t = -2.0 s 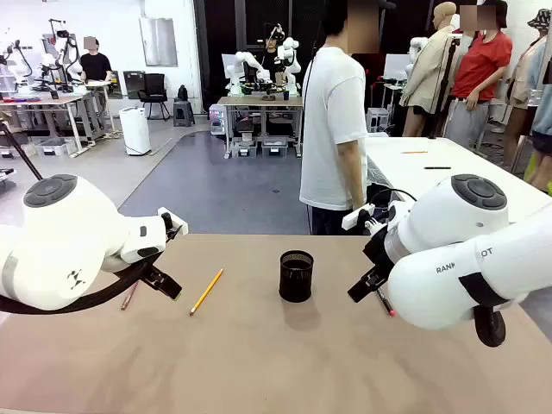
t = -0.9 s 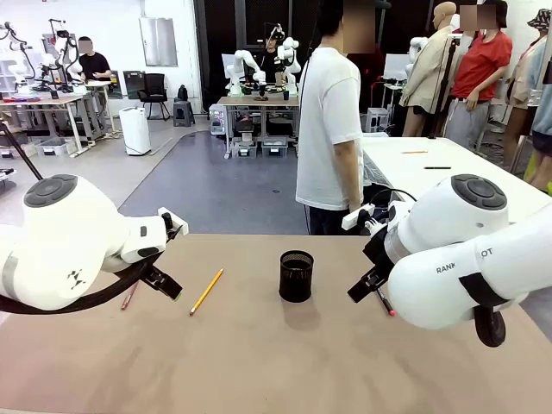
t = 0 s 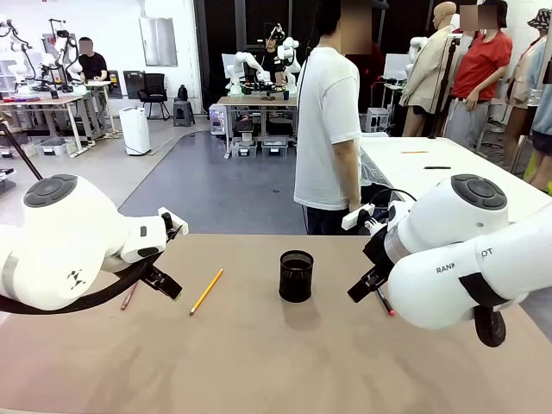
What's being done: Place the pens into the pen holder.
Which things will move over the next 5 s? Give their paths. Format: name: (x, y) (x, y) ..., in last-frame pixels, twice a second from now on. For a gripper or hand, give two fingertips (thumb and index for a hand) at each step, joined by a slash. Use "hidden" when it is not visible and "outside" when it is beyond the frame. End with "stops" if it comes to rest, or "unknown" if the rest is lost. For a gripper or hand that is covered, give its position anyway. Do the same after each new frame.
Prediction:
robot's left gripper: (176, 297)/(148, 279) (184, 308)/(159, 289) (180, 285)/(162, 270) (152, 244)/(142, 225) (120, 220)/(109, 199) (111, 201)/(98, 180) stops
robot's right gripper: (381, 275)/(355, 296) (368, 281)/(342, 301) (362, 262)/(339, 279) (388, 222)/(374, 240) (412, 192)/(400, 210) (420, 193)/(411, 210) (422, 194)/(413, 211) stops

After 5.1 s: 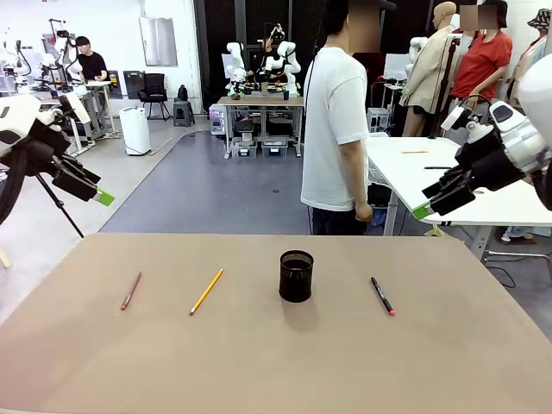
orange pencil: (414, 153) (414, 153) (414, 153) (412, 143) (398, 140) (401, 141) (403, 146) (402, 152) (403, 145) (397, 141) (392, 137)
black pen: (437, 168) (437, 168) (437, 168) (437, 168) (437, 168) (437, 168) (437, 168) (436, 167) (409, 142) (397, 140) (389, 137)
hand on the left: (372, 215)/(367, 220) (362, 223)/(357, 228) (349, 224)/(342, 229) (364, 199)/(355, 206) (400, 141)/(398, 148) (404, 142)/(402, 148) (407, 147)/(406, 153) (405, 152)/(409, 156) (408, 144)/(414, 147) (401, 140)/(406, 143) (404, 140)/(407, 143)
hand on the right: outside outside (407, 148)/(415, 150) (404, 145)/(411, 144) (386, 137)/(390, 140) (386, 137)/(392, 141) (389, 142)/(395, 145) (434, 166)/(441, 167) (405, 141)/(411, 142) (394, 137)/(398, 140) (385, 135)/(390, 139)
robot's left gripper: (108, 200)/(97, 180) (108, 200)/(97, 180) (121, 215)/(107, 195) (117, 243)/(92, 223) (111, 249)/(82, 230) (124, 260)/(94, 245) (149, 269)/(115, 265) (146, 294)/(112, 290) (146, 287)/(113, 284) (148, 281)/(116, 278) (148, 284)/(118, 281)

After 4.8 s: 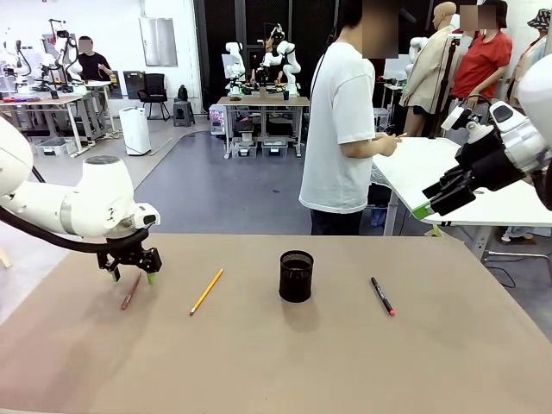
dark red pen: (131, 291) (130, 291) (130, 292) (136, 276) (152, 237) (167, 197) (170, 195) (171, 196) (180, 195) (190, 194) (200, 193)
orange pencil: (394, 138) (389, 136) (384, 135) (380, 133) (377, 133) (373, 132) (380, 133) (374, 142) (369, 154) (364, 166) (360, 178)
black pen: (390, 138) (388, 136) (385, 133) (383, 132) (380, 132) (378, 132) (380, 134) (376, 141) (371, 153) (366, 166) (361, 179)
black marker with red ends: (468, 191) (457, 176) (445, 161) (423, 164) (384, 193) (345, 223) (352, 221) (341, 221) (329, 210) (317, 196) (305, 183)
hand on the left: (397, 138)/(401, 141) (414, 142)/(416, 147) (432, 146)/(431, 153) (428, 161)/(425, 168) (392, 192)/(387, 198) (355, 223)/(349, 229) (362, 222)/(357, 228) (351, 221)/(347, 226) (334, 208)/(331, 213) (317, 192)/(316, 198) (300, 177)/(301, 182)
hand on the right: (386, 135)/(391, 139) (384, 135)/(388, 139) (381, 134)/(385, 138) (378, 134)/(382, 138) (376, 134)/(378, 138) (373, 134)/(375, 139) (380, 134)/(381, 140) (378, 141)/(380, 146) (370, 152)/(372, 158) (362, 165)/(362, 172) (354, 178)/(352, 185)
robot's left gripper: (149, 282)/(117, 280) (144, 284)/(124, 282) (136, 283)/(132, 283) (145, 277)/(142, 277) (170, 218)/(168, 220) (174, 182)/(173, 182) (175, 181)/(176, 180) (175, 180)/(176, 180) (190, 183)/(190, 182) (204, 179)/(204, 177) (204, 179)/(204, 177)

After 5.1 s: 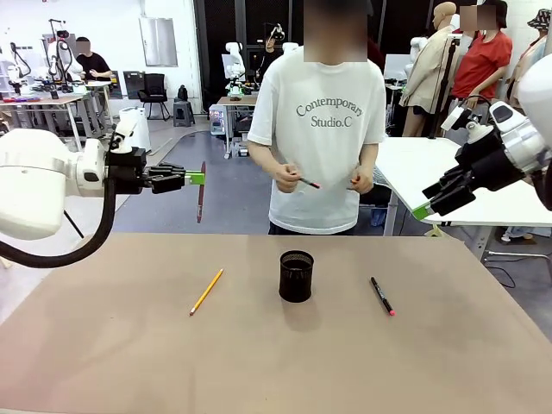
dark red pen: (202, 192) (205, 195) (204, 195) (186, 188) (181, 186) stops
orange pencil: (359, 180) (361, 183) (361, 185) (355, 188) (326, 199) (291, 212) (276, 234) (288, 265) (289, 268) stops
black pen: (361, 181) (362, 184) (362, 186) (356, 190) (358, 192) (362, 193) (361, 194) (350, 200) (325, 223) (300, 246) (287, 263)
black marker with red ends: (303, 180) (295, 216) (289, 248) (292, 270) (292, 274) stops
hand on the left: (297, 173)/(298, 179) (289, 200)/(289, 207) (283, 225)/(282, 235) (286, 245)/(279, 256) (279, 235)/(273, 245) (269, 216)/(266, 225) (269, 217)/(265, 226) (282, 241)/(273, 251) (281, 242)/(274, 251) (279, 243)/(275, 251) (278, 239)/(274, 246)
hand on the right: (353, 180)/(350, 188) (356, 182)/(353, 190) (358, 183)/(354, 192) (351, 186)/(348, 194) (354, 189)/(351, 197) (360, 191)/(356, 199) (360, 193)/(356, 201) (354, 195)/(350, 204) (356, 209)/(355, 216) (358, 224)/(360, 229) (362, 232)/(366, 237)
robot's left gripper: (204, 179)/(204, 177) (208, 183)/(208, 181) (209, 183)/(209, 182) (189, 176)/(189, 174) (180, 173)/(180, 171) stops

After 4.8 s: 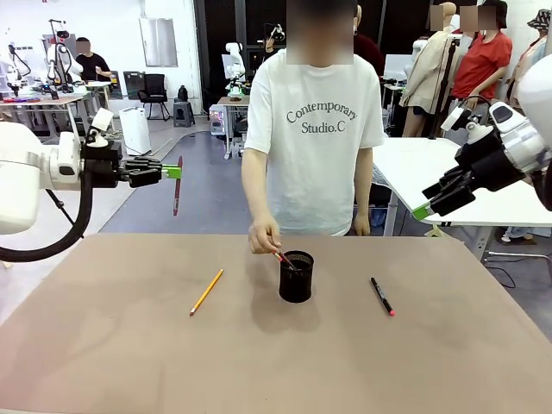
dark red pen: (178, 185) (178, 185) (178, 185) (182, 187) (200, 191) (244, 201) (282, 210) (288, 215) (292, 223) (300, 236) (292, 266)
black pen: (285, 260) (290, 269) (293, 276) stops
hand on the left: (279, 244)/(276, 251) (276, 231)/(272, 238) (276, 221)/(271, 228) (280, 222)/(278, 229) outside outside outside outside outside outside outside
hand on the right: (359, 232)/(363, 237) (366, 232)/(370, 237) (371, 232)/(375, 237) (368, 232)/(372, 237) outside outside outside outside outside outside outside
robot's left gripper: (180, 173)/(180, 171) (180, 173)/(180, 171) (180, 173)/(180, 171) (180, 173)/(180, 171) (200, 177)/(200, 175) (244, 182)/(244, 180) (285, 201)/(285, 199) (289, 204)/(289, 202) (291, 210)/(291, 208) (301, 225)/(301, 222) (303, 233)/(304, 226)

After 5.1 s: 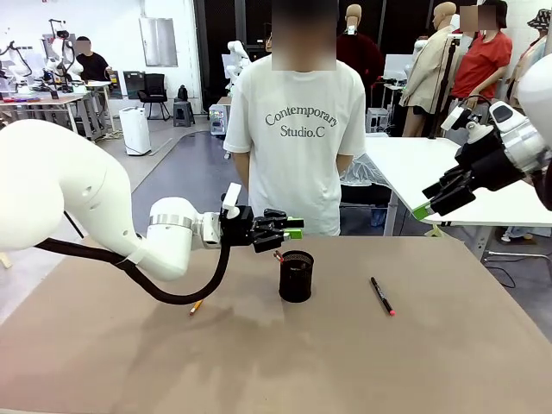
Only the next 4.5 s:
robot's left gripper: (302, 234)/(304, 224) (299, 239)/(303, 219) (297, 237)/(301, 214) (297, 240)/(302, 217) (275, 223)/(279, 204) (235, 226)/(240, 209) (206, 246)/(206, 228) (212, 256)/(209, 238) (208, 254)/(205, 235) (198, 273)/(183, 253)

